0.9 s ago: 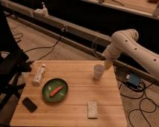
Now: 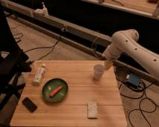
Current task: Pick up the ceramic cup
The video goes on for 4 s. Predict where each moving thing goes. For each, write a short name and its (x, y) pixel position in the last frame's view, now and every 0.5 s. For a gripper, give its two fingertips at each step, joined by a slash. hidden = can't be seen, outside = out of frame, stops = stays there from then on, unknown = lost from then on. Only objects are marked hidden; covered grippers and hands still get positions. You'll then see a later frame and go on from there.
pale gray cup: (98, 72) (98, 72) (98, 72) (98, 72) (98, 72) (98, 72) (99, 72) (99, 70) (99, 68)
robot's right gripper: (105, 70)/(104, 56) (105, 70)/(104, 56) (105, 70)/(104, 56) (103, 73)/(102, 60) (101, 76)/(99, 63) (101, 78)/(99, 66) (101, 80)/(99, 72) (100, 76)/(100, 75) (101, 65)/(101, 64)

